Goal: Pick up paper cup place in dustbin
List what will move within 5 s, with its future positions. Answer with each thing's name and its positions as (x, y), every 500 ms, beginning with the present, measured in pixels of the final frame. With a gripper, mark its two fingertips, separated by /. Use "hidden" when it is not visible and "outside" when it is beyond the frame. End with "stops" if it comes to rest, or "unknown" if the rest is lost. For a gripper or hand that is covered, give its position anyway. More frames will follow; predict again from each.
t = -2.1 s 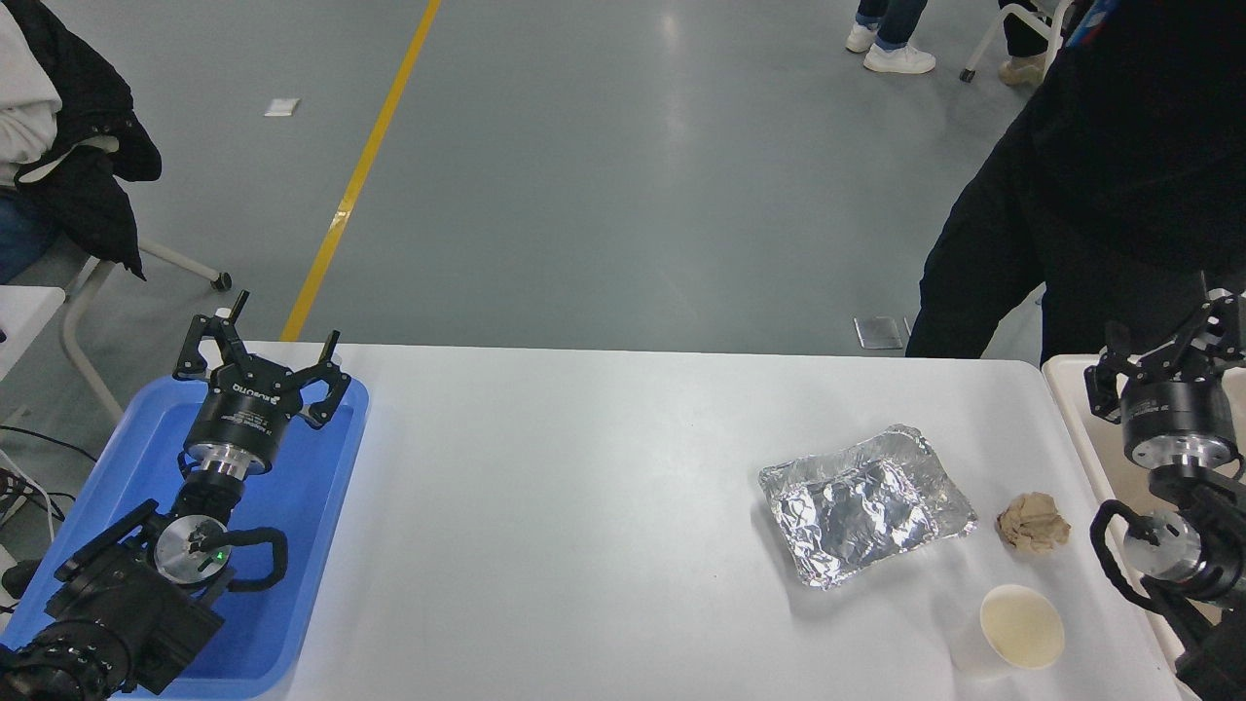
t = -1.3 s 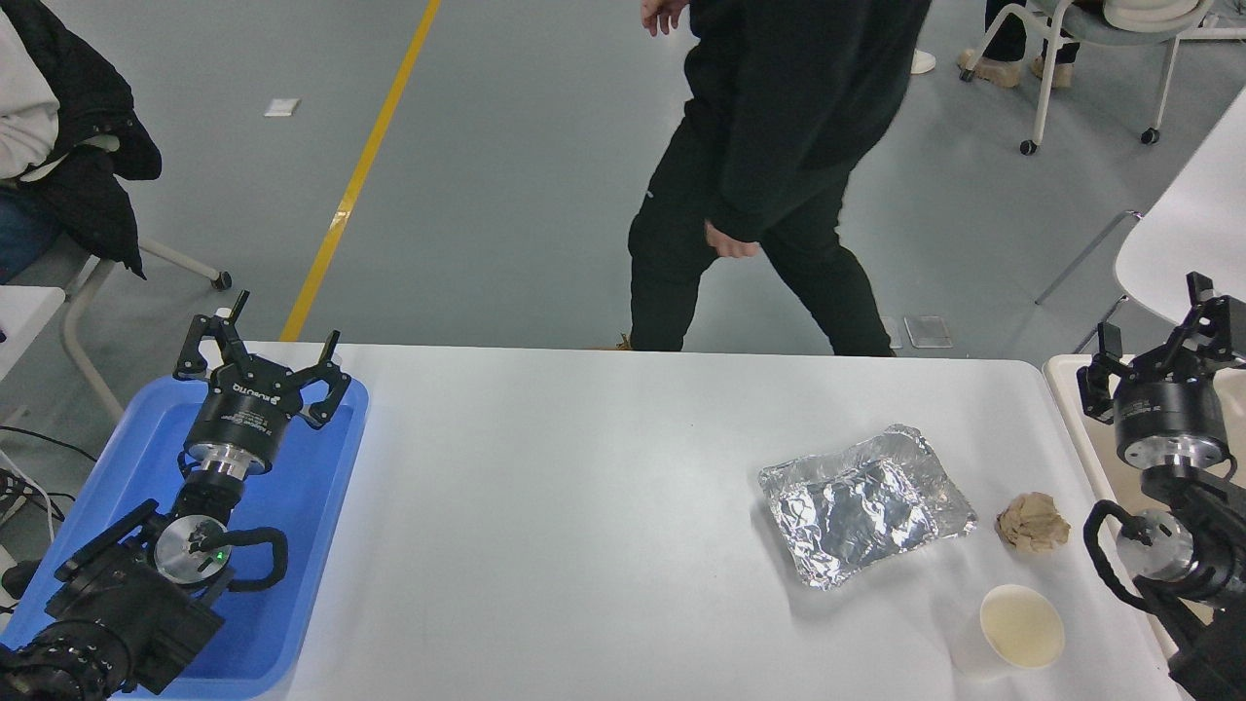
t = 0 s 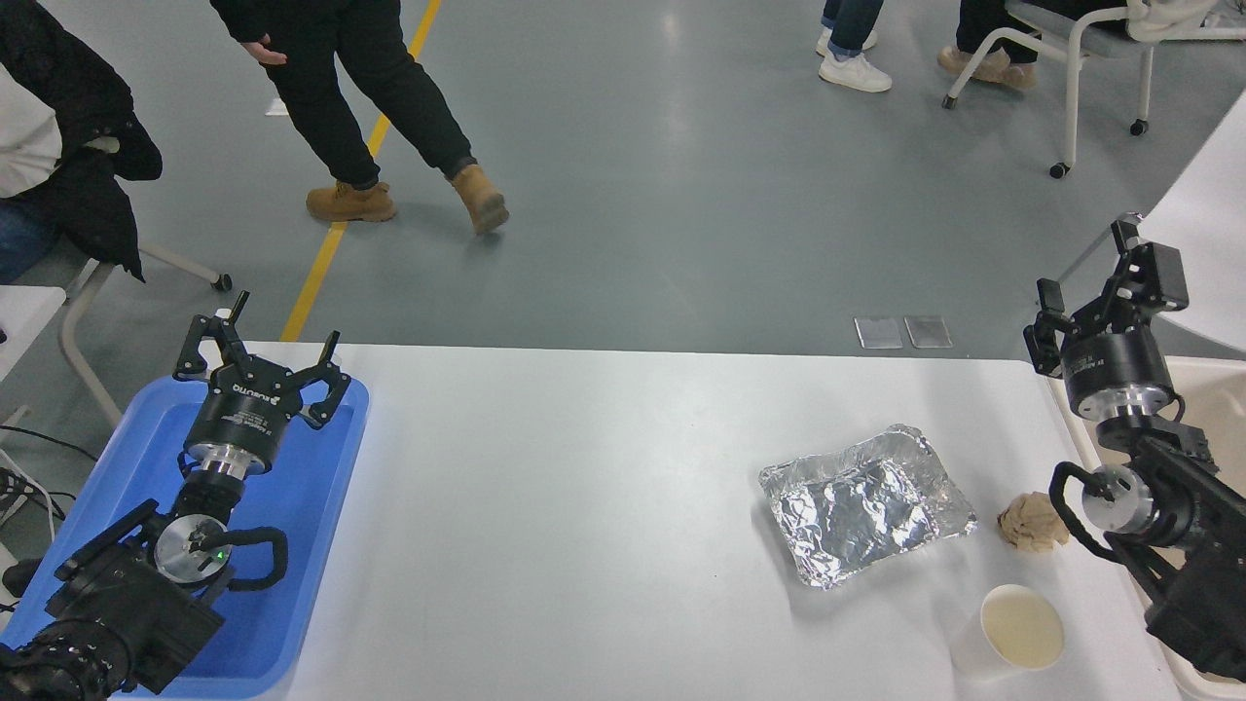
robot's right gripper: (1115, 224)/(1047, 278) (1098, 183)/(1059, 248) (1034, 170)/(1051, 228) (995, 222)/(1067, 244) (989, 317)/(1076, 324) (1030, 432)/(1127, 444) (1058, 500)/(1159, 519) (1073, 583)/(1174, 606) (1065, 617)/(1159, 635) (1032, 628)/(1119, 647) (1035, 645)/(1046, 647)

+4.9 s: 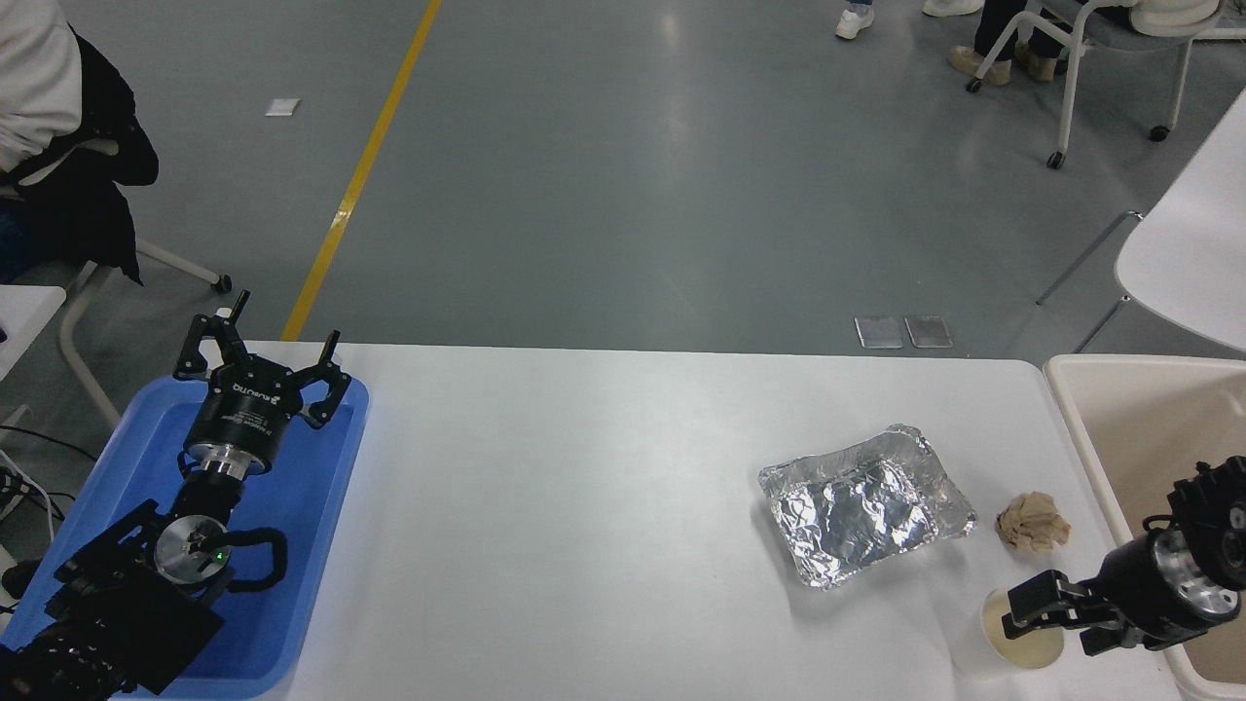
white paper cup: (1009, 631) (1009, 631) (1028, 571) (1035, 428) (1039, 262) (1074, 197) (1209, 198) hidden hidden hidden (1172, 619)
robot's right gripper: (1024, 638)/(1070, 647) (1040, 647)/(1040, 647) (1052, 594)/(1052, 594) (1060, 402)/(1060, 402) (1071, 268)/(1071, 268) (1110, 206)/(1110, 206) outside outside outside outside outside

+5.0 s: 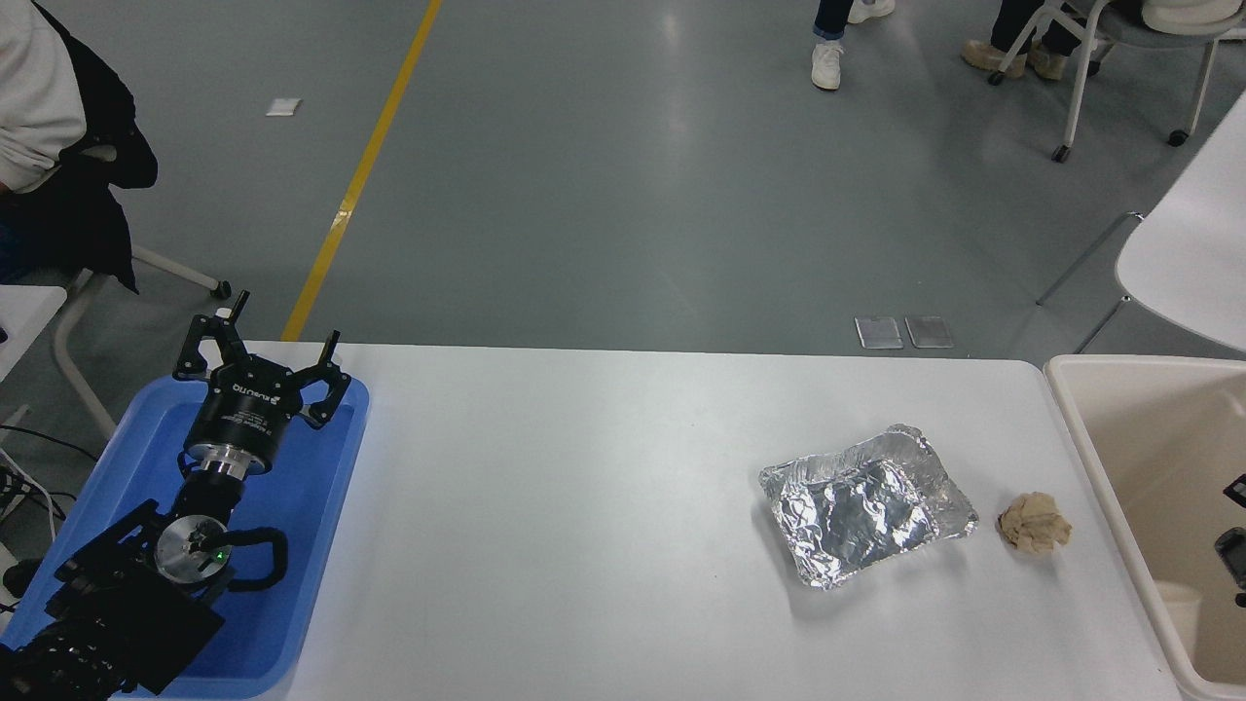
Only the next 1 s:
robot's right gripper: outside outside (1106, 185)/(1205, 211)

